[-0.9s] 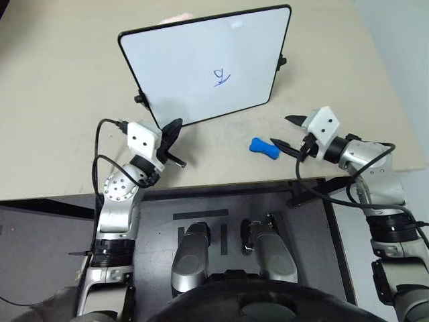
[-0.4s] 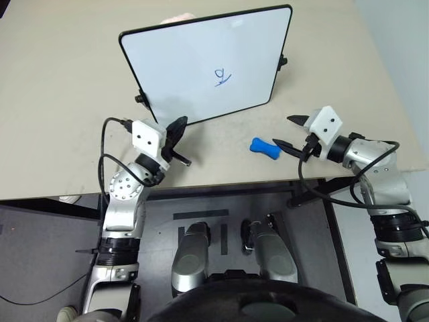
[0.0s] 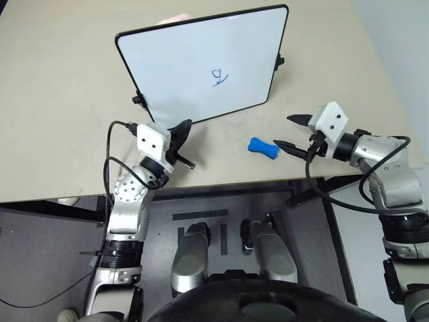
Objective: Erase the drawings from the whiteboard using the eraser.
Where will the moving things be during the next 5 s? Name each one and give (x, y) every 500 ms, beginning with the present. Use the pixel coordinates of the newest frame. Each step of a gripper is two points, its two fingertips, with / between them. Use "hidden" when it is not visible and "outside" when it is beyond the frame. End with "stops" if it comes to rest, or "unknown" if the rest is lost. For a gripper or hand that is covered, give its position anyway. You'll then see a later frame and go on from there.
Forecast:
blue bone-shaped eraser: (264, 148) (264, 148) (264, 148) (262, 140) (228, 78) (222, 84) (216, 91) (211, 96) (208, 71) (210, 87) (244, 120)
right gripper: (287, 117)/(273, 141) (269, 131)/(259, 154) (267, 138)/(257, 158) (261, 135)/(258, 140) (228, 74)/(225, 80) (222, 81)/(220, 87) (217, 87)/(214, 93) (213, 92)/(210, 98) (210, 65)/(208, 72) (211, 82)/(209, 88) (245, 116)/(243, 122)

